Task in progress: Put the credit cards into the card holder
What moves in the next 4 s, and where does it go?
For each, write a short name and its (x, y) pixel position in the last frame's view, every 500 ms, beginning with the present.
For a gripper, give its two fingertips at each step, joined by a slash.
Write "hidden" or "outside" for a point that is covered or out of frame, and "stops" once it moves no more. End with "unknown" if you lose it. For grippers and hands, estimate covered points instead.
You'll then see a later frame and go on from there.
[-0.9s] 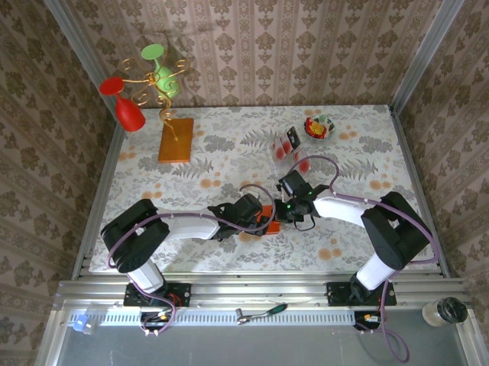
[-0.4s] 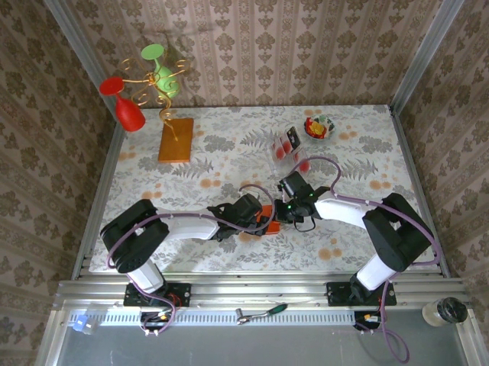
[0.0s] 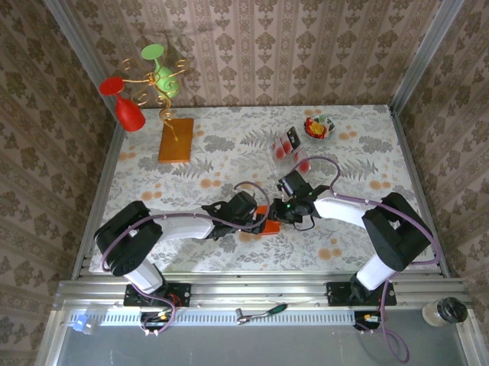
robot's left gripper: (236, 213)/(260, 219) (221, 208)/(246, 210) (190, 182)/(217, 180) (136, 174)/(168, 168) (134, 180)/(163, 177) (140, 176)/(167, 175) (146, 173)/(173, 173) stops
robot's right gripper: (270, 217)/(275, 218) (263, 213)/(274, 215) (279, 173)/(297, 177) (328, 180)/(357, 186) (338, 166)/(367, 172) (334, 166)/(362, 170) (332, 169)/(358, 171) stops

